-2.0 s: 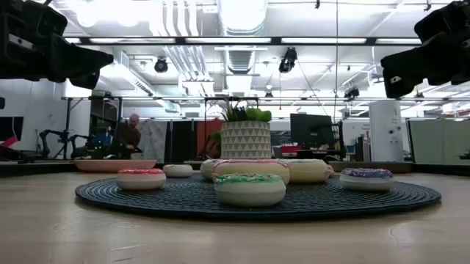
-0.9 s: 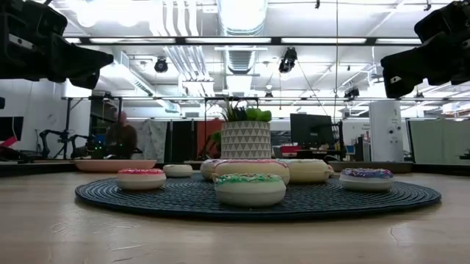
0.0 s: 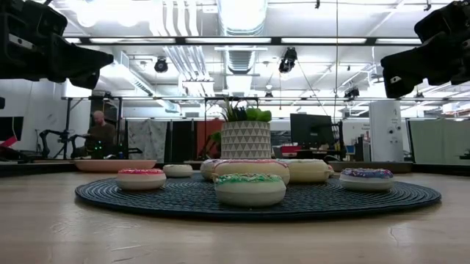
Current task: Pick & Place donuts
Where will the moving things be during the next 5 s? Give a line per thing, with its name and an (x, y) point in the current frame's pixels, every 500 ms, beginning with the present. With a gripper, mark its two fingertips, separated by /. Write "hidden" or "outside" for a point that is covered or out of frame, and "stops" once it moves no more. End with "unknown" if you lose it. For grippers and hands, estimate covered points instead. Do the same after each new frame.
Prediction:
robot's right gripper: (383, 63)/(383, 63) (383, 62)/(383, 62) (383, 62)/(383, 62) (383, 62)/(383, 62) (383, 62)/(383, 62) (383, 60)/(383, 60) (375, 38)/(375, 38) (372, 37)/(372, 37) (376, 15)/(376, 15) outside outside

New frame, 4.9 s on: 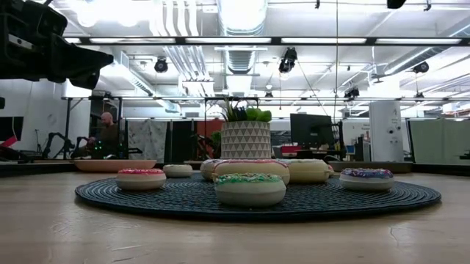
robot's right gripper: outside outside outside (339, 24)/(339, 24) (334, 41)/(334, 41) (337, 53)/(333, 55) (332, 65)/(317, 72) (325, 79)/(303, 83) (323, 99)/(303, 103) (332, 118)/(309, 121) (336, 145)/(311, 144)

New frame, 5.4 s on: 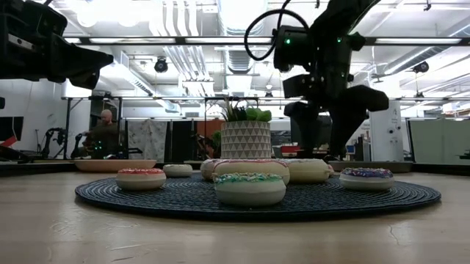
small pink-frosted donut: (319, 171) (319, 171) hidden hidden hidden (316, 131) (323, 133) (331, 135) (338, 140) (344, 150) (347, 155)
robot's right gripper: (332, 158)/(308, 156) (332, 171)/(308, 168) (331, 176)/(309, 173) (329, 176)/(311, 174) (322, 159)/(307, 157) (321, 125)/(313, 126) (327, 126)/(325, 126) (329, 127)/(335, 129) (332, 146)/(340, 147) (337, 155)/(347, 155) (340, 159)/(350, 159)

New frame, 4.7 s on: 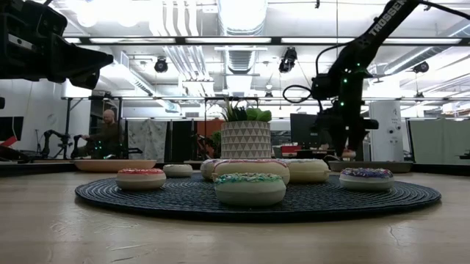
small pink-frosted donut: (346, 153) (348, 157) (349, 159) (349, 159) (348, 159) (348, 159) (348, 160) (349, 161) (351, 159) (353, 158) (354, 162)
robot's right gripper: (339, 157)/(349, 156) (341, 162)/(351, 161) (341, 164)/(351, 163) (341, 164)/(351, 163) (339, 164)/(349, 163) (340, 167)/(349, 166) (339, 167)/(349, 166) (341, 166)/(351, 165) (342, 161)/(352, 161) (346, 161)/(358, 161) (349, 168)/(360, 167)

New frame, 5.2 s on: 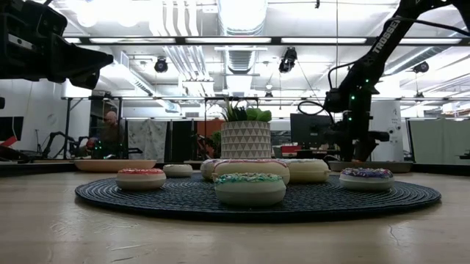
robot's right gripper: (348, 167)/(359, 167) (348, 168)/(359, 167) (346, 167)/(361, 166) (335, 141)/(350, 142) (321, 121)/(332, 124) (319, 104)/(324, 111) (325, 71)/(321, 87) (349, 50)/(330, 72) (393, 7)/(345, 42) (381, 22)/(332, 57) (399, 82)/(348, 102)

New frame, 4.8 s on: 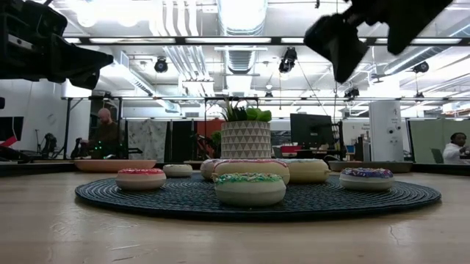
purple-frosted donut with sprinkles: (366, 180) (366, 180) (366, 180) (366, 180) (366, 180) (366, 180) (366, 180) (366, 180) (366, 179) (364, 177) (333, 127)
robot's right gripper: (392, 55)/(343, 81) (398, 107)/(349, 122) (399, 121)/(348, 132) (405, 137)/(348, 143) (402, 162)/(348, 161) (396, 174)/(346, 169) (393, 178)/(343, 173) (393, 185)/(344, 178) (388, 186)/(346, 180) (381, 185)/(350, 180) (339, 124)/(320, 127)

